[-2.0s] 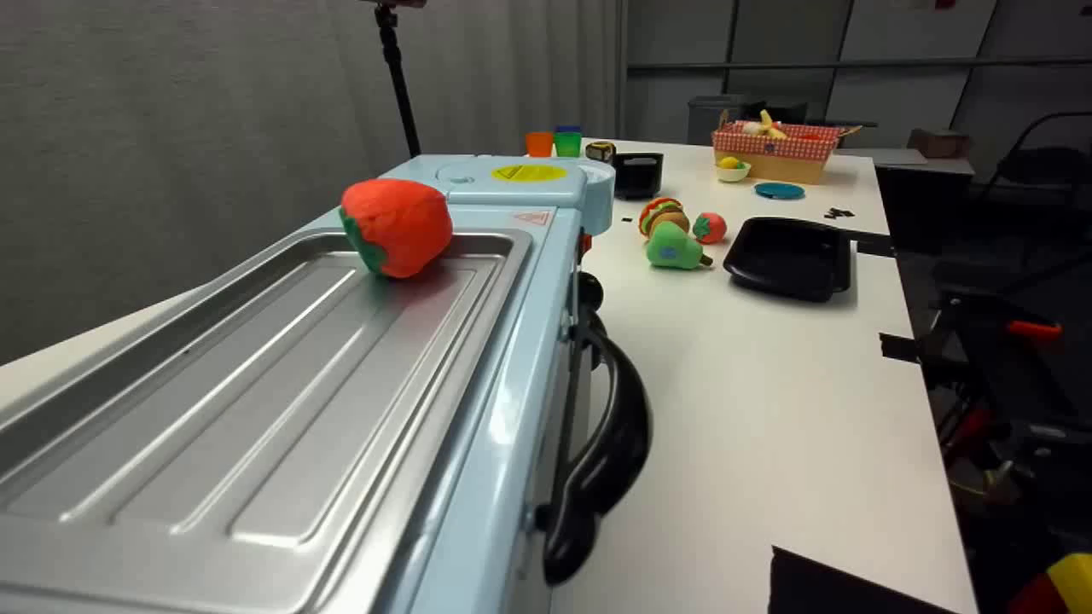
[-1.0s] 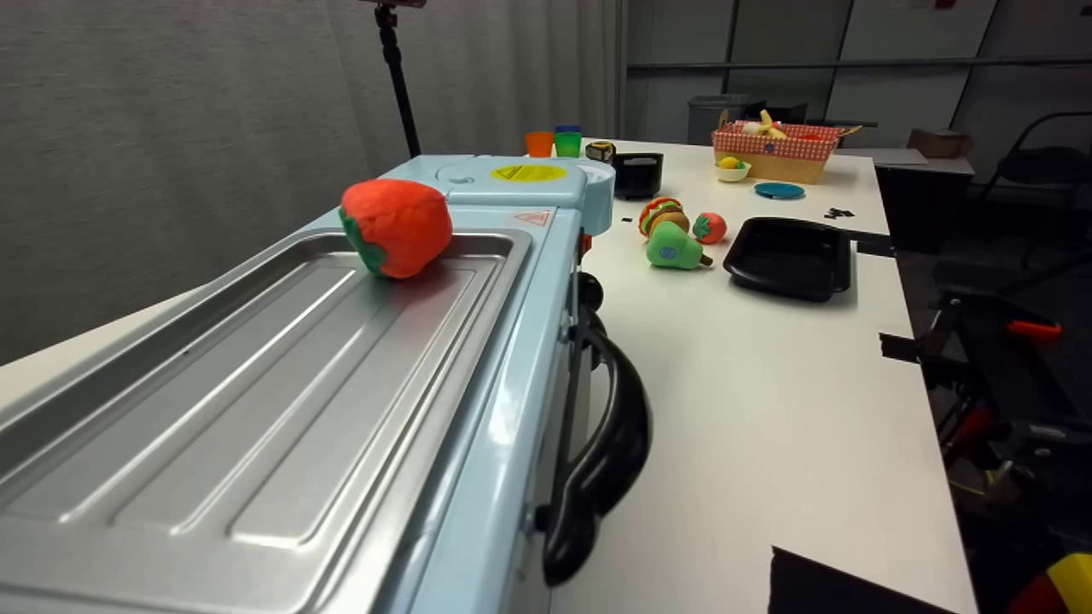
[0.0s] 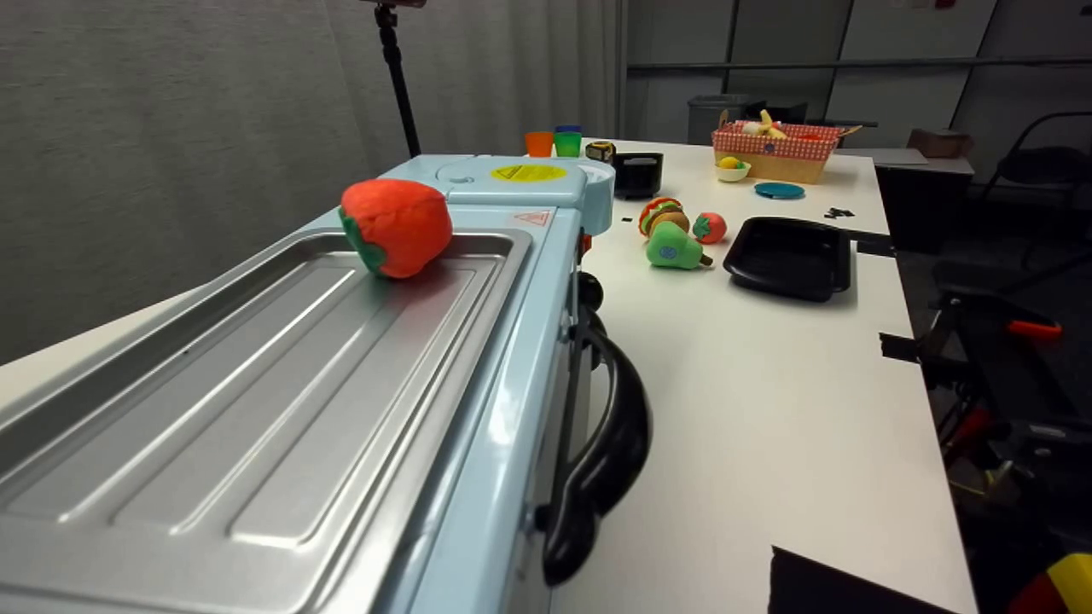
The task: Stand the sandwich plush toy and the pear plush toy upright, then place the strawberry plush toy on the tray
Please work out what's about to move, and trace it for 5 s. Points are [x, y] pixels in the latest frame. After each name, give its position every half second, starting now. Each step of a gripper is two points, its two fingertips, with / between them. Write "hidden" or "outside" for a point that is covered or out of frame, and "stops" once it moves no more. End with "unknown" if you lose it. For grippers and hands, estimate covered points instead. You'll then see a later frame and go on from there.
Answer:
gripper: outside outside outside outside outside [764, 46]/[714, 51] [747, 64]/[690, 68] [746, 65]/[689, 69] [745, 93]/[689, 101] [727, 127]/[673, 139] [705, 155]/[653, 166]

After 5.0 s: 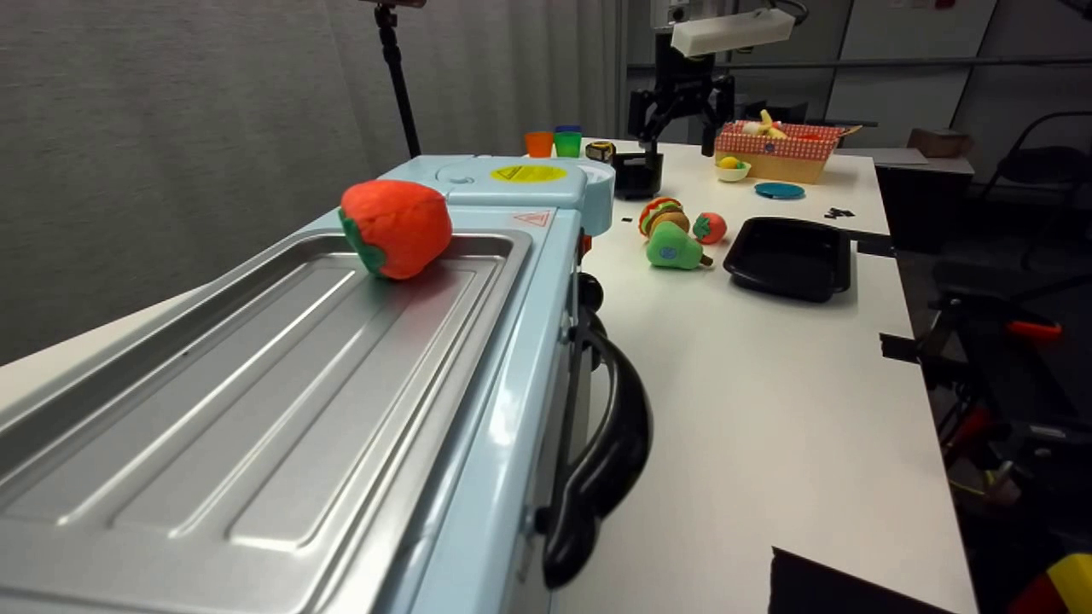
sandwich plush toy: [664, 220] [664, 220] [664, 220] [664, 220] [658, 221] [635, 209] [612, 197] [605, 209] [612, 212] [619, 211] [610, 224]
gripper: [705, 155]/[653, 166] [693, 181]/[643, 193] [694, 197]/[646, 210] [692, 211]/[644, 223] [679, 218]/[643, 226] [656, 216]/[618, 215] [625, 199]/[589, 181] [613, 225]/[581, 195] [634, 227]/[602, 194] [645, 222]/[609, 194] [629, 227]/[591, 202]

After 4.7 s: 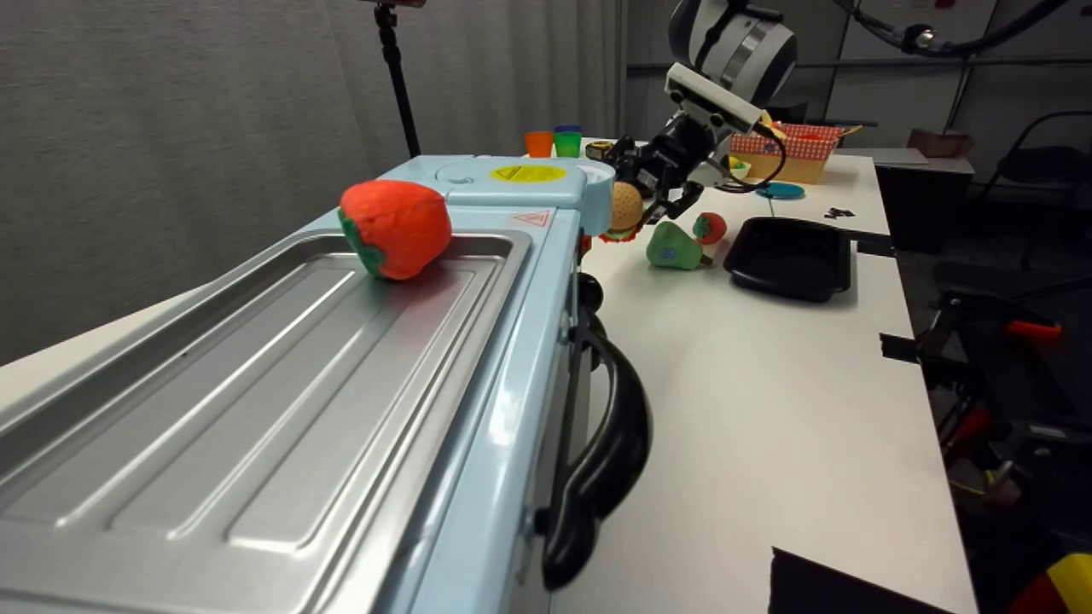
sandwich plush toy: [616, 211] [604, 234] [595, 255] [606, 257] stops
gripper: [640, 223]/[603, 196] [620, 238]/[581, 214] [618, 259]/[576, 238] [628, 255]/[573, 229] [647, 243]/[589, 223] [660, 211]/[602, 201] [684, 190]/[634, 197] [693, 203]/[652, 219] [705, 220]/[666, 238] [703, 226]/[667, 246] [697, 229]/[662, 251]

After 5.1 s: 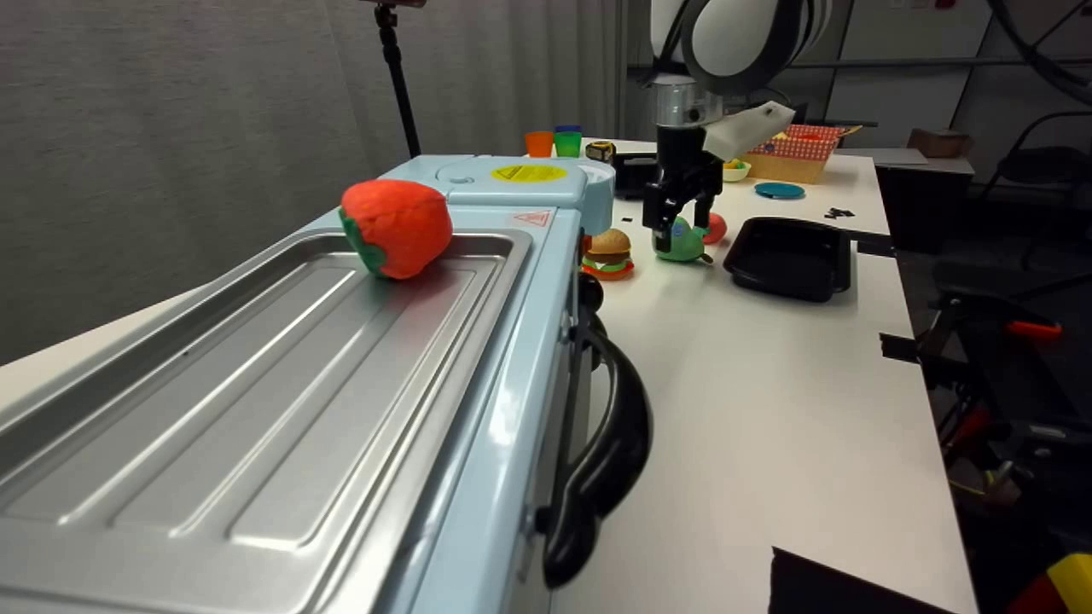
green pear plush toy: [679, 241] [679, 241] [679, 241] [679, 241] [678, 239] [679, 227] [684, 195] [683, 182] [692, 209] [721, 227] [732, 220]
gripper: [700, 226]/[665, 249] [712, 224]/[677, 248] [707, 224]/[672, 247] [706, 232]/[672, 255] [690, 238]/[668, 252] [687, 236]/[680, 241] [710, 196]/[706, 201] [682, 176]/[680, 182] [694, 216]/[695, 222] [729, 225]/[730, 230] [736, 218]/[738, 222]

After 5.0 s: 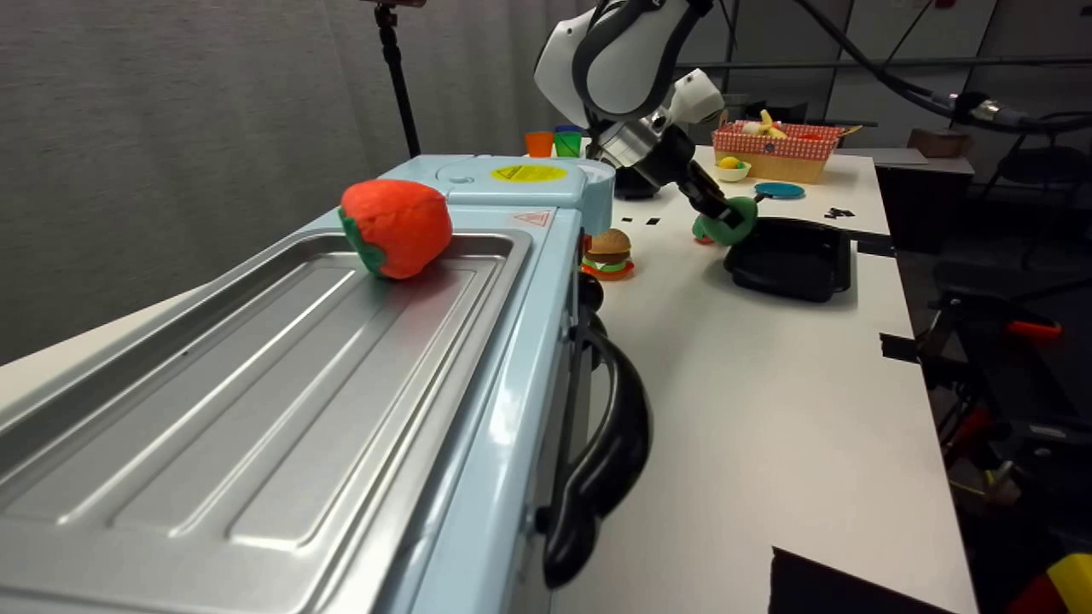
green pear plush toy: [732, 220] [712, 222] [717, 232] stops
gripper: [736, 218]/[738, 222] [718, 219]/[720, 223] [725, 230]/[727, 233] [724, 222]/[732, 235] [714, 214]/[725, 236] [702, 200]/[711, 221] [687, 162]/[689, 185] [684, 150]/[678, 174] [701, 167]/[695, 193] [724, 169]/[718, 195] [726, 170]/[720, 197]

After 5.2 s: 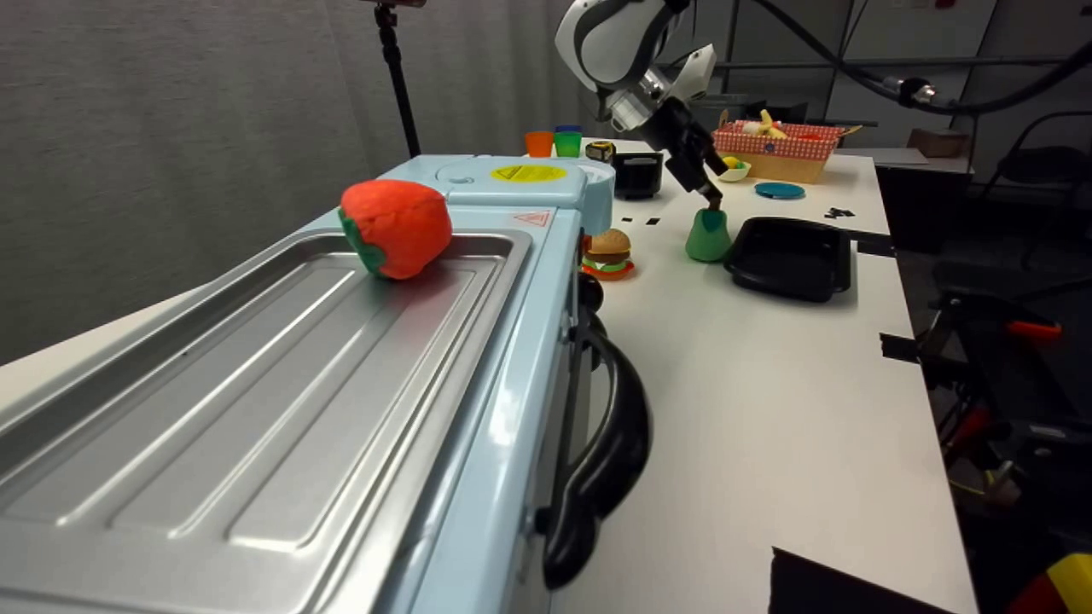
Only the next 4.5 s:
small strawberry plush toy: hidden hidden hidden hidden hidden hidden hidden [710, 205] [742, 216] [764, 227]
gripper: [724, 171]/[719, 198] [718, 183]/[713, 209] [720, 198]/[715, 225] [717, 211]/[713, 238] [716, 214]/[712, 241] [719, 224]/[716, 238] [714, 224]/[713, 230] [717, 210]/[716, 215] [749, 223]/[748, 228] [773, 231]/[769, 240]

